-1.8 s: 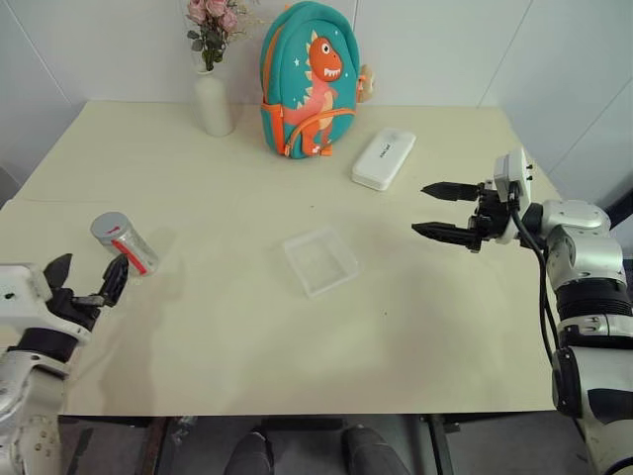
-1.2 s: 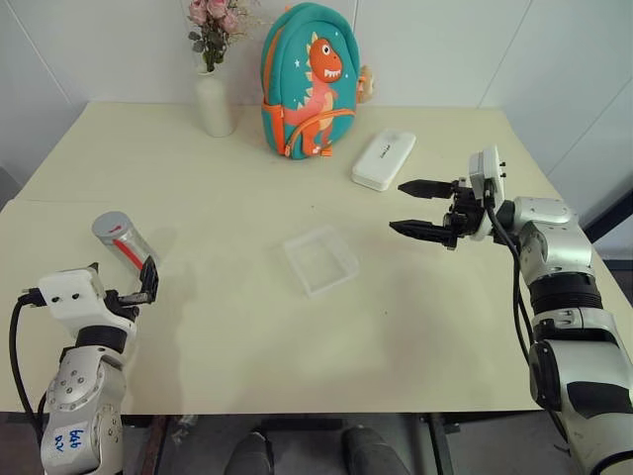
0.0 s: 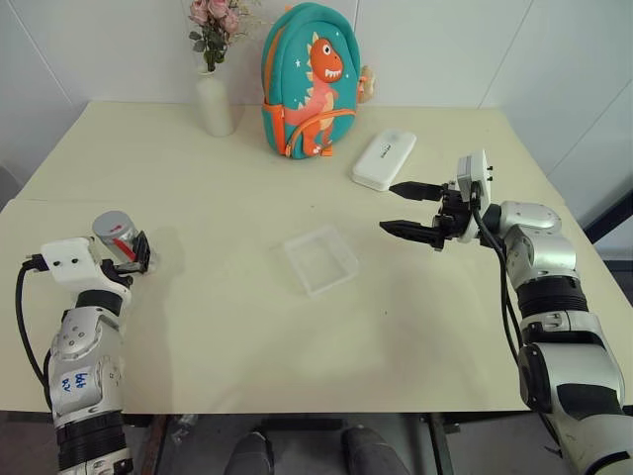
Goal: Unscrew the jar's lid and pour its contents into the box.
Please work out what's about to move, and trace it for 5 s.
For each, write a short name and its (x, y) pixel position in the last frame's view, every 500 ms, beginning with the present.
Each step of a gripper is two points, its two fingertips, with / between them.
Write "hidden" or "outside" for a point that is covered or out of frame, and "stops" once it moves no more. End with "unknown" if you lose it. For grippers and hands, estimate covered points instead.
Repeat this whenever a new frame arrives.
silver jar with red stripe: (129, 246) (152, 230) (179, 210) (213, 202) (260, 205) (297, 205) (315, 208) (315, 211) (313, 223) (312, 238) (310, 240)
round gray jar lid: (112, 228) (138, 207) (169, 184) (206, 174) (256, 176) (297, 175) (317, 176) (318, 179) (318, 191) (318, 205) (317, 209)
left gripper: (92, 237)/(142, 231) (121, 215)/(166, 215) (157, 189)/(196, 197) (199, 177)/(231, 193) (254, 179)/(278, 200) (294, 178)/(314, 203) (309, 183)/(327, 210) (311, 186)/(328, 213) (316, 195)/(329, 226) (318, 208)/(329, 241) (316, 212)/(326, 245)
right gripper: (389, 188)/(379, 224) (382, 172)/(368, 209) (373, 152)/(354, 191) (365, 132)/(339, 173) (341, 126)/(307, 163) (319, 133)/(280, 165) (309, 149)/(272, 177) (305, 157)/(280, 178) (297, 170)/(279, 195) (291, 187)/(281, 218) (288, 191)/(281, 228)

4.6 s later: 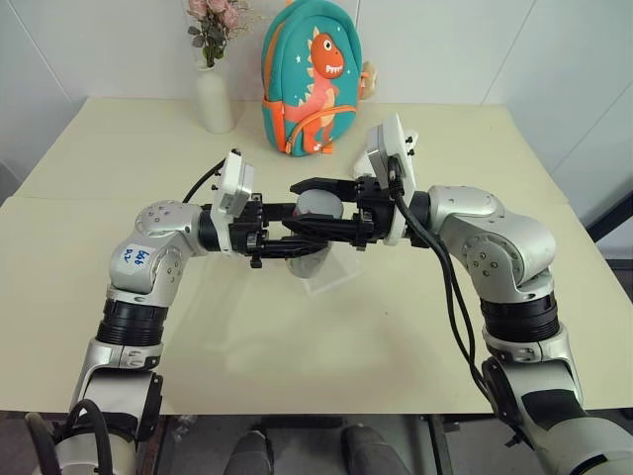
silver jar with red stripe: (312, 239) (310, 240) (305, 237) (301, 237) (300, 241) (296, 244) (286, 243) (295, 242) (302, 246) (302, 247) (296, 243)
round gray jar lid: (318, 207) (317, 209) (308, 206) (300, 206) (299, 210) (294, 214) (284, 215) (293, 213) (300, 216) (300, 217) (294, 214)
left gripper: (318, 210)/(328, 243) (316, 212)/(326, 246) (307, 210)/(319, 243) (299, 210)/(313, 243) (298, 214)/(313, 247) (294, 217)/(310, 249) (285, 215)/(302, 248) (294, 215)/(308, 250) (301, 218)/(315, 254) (301, 219)/(316, 254) (296, 216)/(310, 250)
right gripper: (290, 189)/(281, 222) (288, 191)/(281, 229) (283, 184)/(272, 234) (276, 177)/(263, 227) (274, 179)/(260, 228) (275, 181)/(261, 229) (298, 183)/(287, 232) (281, 186)/(268, 235) (268, 183)/(256, 234) (273, 183)/(260, 233) (292, 184)/(279, 233)

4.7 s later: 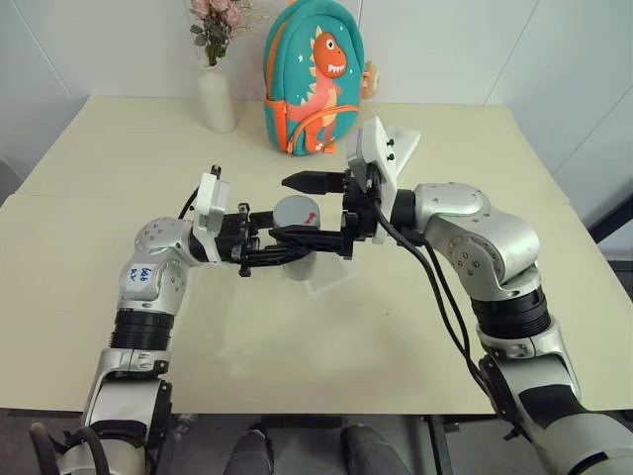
silver jar with red stripe: (298, 243) (295, 243) (292, 243) (299, 243) (307, 246) (307, 246) (304, 244) (299, 242) (302, 243) (314, 245) (313, 244)
round gray jar lid: (296, 214) (293, 215) (290, 216) (297, 216) (305, 217) (305, 217) (302, 215) (297, 213) (300, 214) (312, 216) (311, 215)
left gripper: (297, 216)/(312, 250) (294, 216)/(309, 249) (292, 216)/(307, 249) (299, 217)/(314, 251) (307, 219)/(320, 254) (306, 219)/(320, 254) (303, 217)/(317, 251) (298, 214)/(314, 247) (301, 216)/(316, 249) (314, 219)/(327, 253) (313, 218)/(326, 253)
right gripper: (281, 182)/(268, 232) (301, 185)/(288, 233) (321, 187)/(309, 235) (296, 188)/(283, 238) (276, 183)/(262, 233) (283, 182)/(269, 231) (298, 186)/(285, 235) (321, 189)/(307, 237) (312, 182)/(298, 233) (286, 183)/(274, 235) (291, 184)/(278, 235)

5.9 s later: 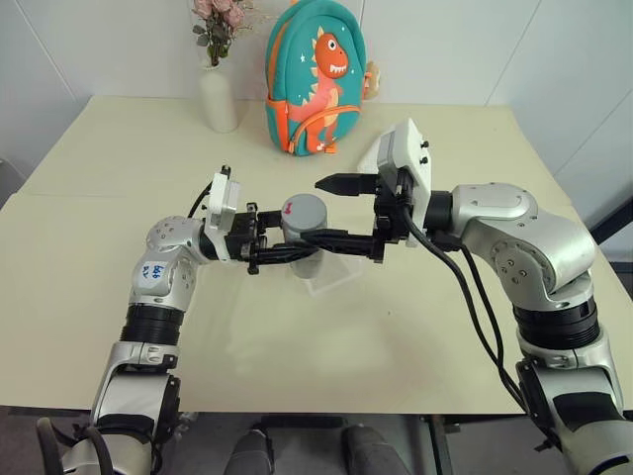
silver jar with red stripe: (306, 241) (302, 242) (306, 242) (311, 243) (313, 243) (313, 243) (313, 243) (313, 243) (298, 235) (268, 217) (244, 199)
round gray jar lid: (305, 213) (300, 216) (304, 215) (309, 215) (311, 215) (311, 215) (311, 215) (312, 210) (342, 199) (408, 188) (436, 258)
left gripper: (307, 216)/(319, 249) (302, 216)/(315, 248) (306, 217)/(319, 250) (311, 217)/(323, 250) (313, 217)/(325, 250) (313, 217)/(325, 250) (313, 217)/(325, 250) (313, 217)/(325, 250) (299, 210)/(313, 242) (266, 195)/(284, 224) (243, 178)/(261, 201)
right gripper: (315, 185)/(300, 235) (324, 185)/(309, 235) (313, 191)/(301, 243) (292, 180)/(275, 232) (285, 182)/(271, 232) (293, 182)/(276, 230) (300, 186)/(284, 235) (294, 191)/(285, 228) (327, 181)/(314, 214) (401, 173)/(381, 196) (433, 246)/(412, 256)

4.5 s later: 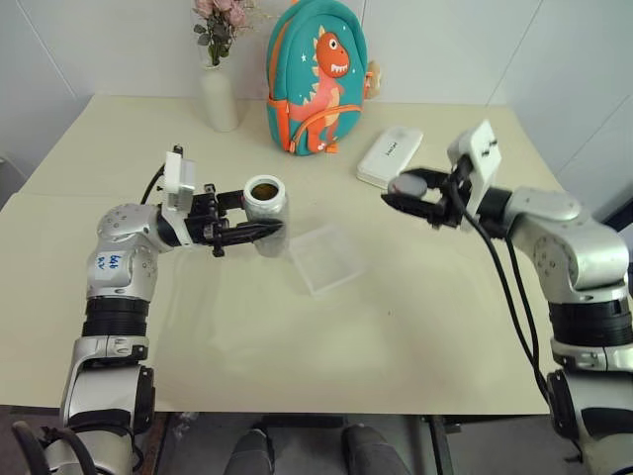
silver jar with red stripe: (268, 217) (244, 199) (249, 190) (273, 183) (311, 193) (330, 183) (322, 163) (314, 143) (259, 207) (245, 234) (238, 236)
round gray jar lid: (408, 188) (436, 258) (440, 273) (445, 276) (450, 277) (452, 277) (451, 277) (451, 277) (447, 274) (444, 273) (441, 273)
left gripper: (266, 195)/(284, 224) (243, 178)/(261, 201) (248, 171)/(265, 194) (278, 164)/(290, 194) (325, 182)/(316, 207) (348, 182)/(321, 194) (334, 154)/(320, 177) (320, 126)/(318, 160) (248, 193)/(274, 204) (234, 219)/(263, 236) (224, 234)/(249, 264)
right gripper: (401, 173)/(381, 196) (433, 246)/(412, 256) (446, 259)/(412, 269) (451, 246)/(421, 271) (452, 246)/(427, 281) (455, 243)/(430, 276) (451, 238)/(429, 273) (447, 234)/(427, 270) (448, 223)/(436, 261) (441, 222)/(433, 261) (439, 222)/(430, 260)

